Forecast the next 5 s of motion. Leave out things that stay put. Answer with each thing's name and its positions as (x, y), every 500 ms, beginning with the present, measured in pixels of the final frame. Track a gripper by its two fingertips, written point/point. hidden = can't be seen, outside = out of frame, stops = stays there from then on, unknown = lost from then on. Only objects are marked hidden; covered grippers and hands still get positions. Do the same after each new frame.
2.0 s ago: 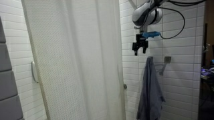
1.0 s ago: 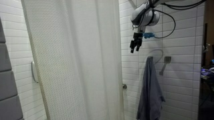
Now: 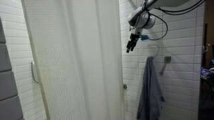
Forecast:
gripper: (132, 51)/(128, 53) (127, 51)/(124, 52) (125, 50)/(122, 52) (123, 50)/(121, 51) (121, 50)/(119, 52) (119, 50)/(117, 51) (118, 50)/(116, 51) (118, 50)/(116, 51) (117, 51)/(116, 52) (116, 53)/(115, 53) (113, 53)/(113, 53)

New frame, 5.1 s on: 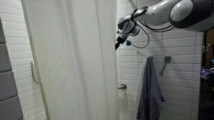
white shower curtain: (76, 59) (75, 59) (75, 59) (75, 59) (75, 59) (75, 59) (74, 59) (73, 59) (72, 59) (70, 59) (69, 59)
gripper: (112, 53)/(112, 53) (110, 54)/(110, 54) (110, 54)/(110, 54) (110, 54)/(110, 54) (110, 54)/(110, 54) (110, 54)/(110, 54) (109, 54)/(109, 54) (106, 54)/(106, 54) (102, 54)/(102, 54) (97, 55)/(97, 55) (95, 54)/(95, 54)

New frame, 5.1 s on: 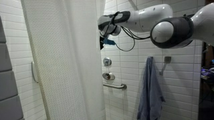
white shower curtain: (69, 59) (68, 59) (67, 59) (65, 59) (64, 59) (63, 59) (61, 59) stops
gripper: (95, 54)/(95, 54) (93, 54)/(93, 54) (92, 55)/(92, 55) (91, 56)/(91, 56) (92, 57)/(92, 57) (92, 58)/(92, 58) (89, 58)/(89, 58) (89, 58)/(89, 58) (89, 58)/(89, 58) (88, 58)/(88, 58) (87, 58)/(86, 58)

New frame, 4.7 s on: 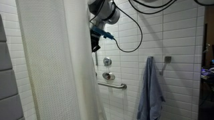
white shower curtain: (60, 59) (59, 59) (58, 60) (57, 60) (55, 60) (53, 60) (53, 60) (53, 60) (52, 60) (51, 60) (48, 60)
gripper: (88, 58)/(87, 58) (86, 58)/(86, 58) (85, 59)/(85, 59) (81, 59)/(81, 59) (78, 60)/(77, 60) (76, 60)/(76, 60) (76, 60)/(75, 60) (76, 60)/(75, 60) (76, 60)/(75, 60) (73, 60)/(72, 60) (71, 61)/(70, 61)

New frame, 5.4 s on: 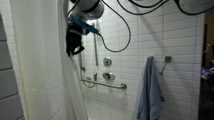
white shower curtain: (46, 60) (43, 60) (39, 60) (36, 60) (34, 60) (33, 60) (32, 60) (31, 61) (30, 61) (31, 61) (32, 60)
gripper: (68, 62)/(67, 62) (64, 63)/(64, 63) (57, 65)/(56, 64) (52, 65)/(52, 65) (48, 66)/(47, 66) (43, 67)/(42, 67) (39, 68)/(38, 68) (38, 69)/(37, 69) (46, 88)/(35, 87) (57, 88)/(35, 88) (60, 79)/(39, 78)

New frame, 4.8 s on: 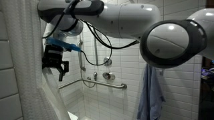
white shower curtain: (31, 61) (35, 60) (39, 60) (42, 60) (44, 60) (45, 60) (46, 60) stops
gripper: (60, 82)/(38, 82) (62, 74)/(43, 73) (68, 66)/(51, 65) (71, 58)/(55, 56) (77, 50)/(61, 47) (90, 43)/(75, 42) (91, 44)/(76, 43) (91, 44)/(77, 43) (97, 43)/(83, 42) (106, 32)/(90, 31) (111, 25)/(94, 24)

